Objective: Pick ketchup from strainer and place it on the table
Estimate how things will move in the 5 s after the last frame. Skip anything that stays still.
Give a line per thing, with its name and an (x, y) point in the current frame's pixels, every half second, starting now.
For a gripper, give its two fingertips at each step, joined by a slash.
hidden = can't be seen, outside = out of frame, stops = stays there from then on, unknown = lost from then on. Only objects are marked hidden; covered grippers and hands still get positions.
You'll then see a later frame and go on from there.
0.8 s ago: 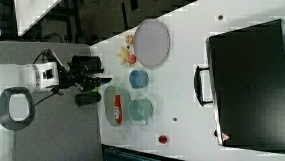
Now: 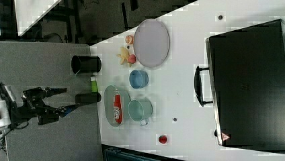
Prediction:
red ketchup bottle: (118, 108) (118, 108) (118, 108) (118, 108) (118, 108) (117, 108) (117, 107) (114, 107) (104, 107) (93, 100) (104, 88)
robot gripper: (67, 90)/(77, 106) (75, 104)/(82, 112) (84, 117)/(87, 118) (101, 117)/(104, 118) (116, 118)/(118, 118) (117, 116)/(119, 116) (118, 114)/(120, 114) (116, 114)/(118, 114) (105, 114)/(108, 115) (94, 108)/(97, 109) (104, 97)/(108, 98)

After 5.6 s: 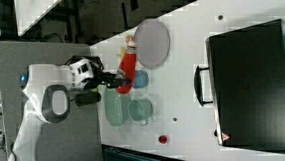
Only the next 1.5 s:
red ketchup bottle: (126, 70) (146, 78) (165, 86) (176, 90)
robot gripper: (126, 80)/(130, 82) (144, 87)/(148, 89) (161, 93)/(165, 97) (168, 96)/(175, 101)

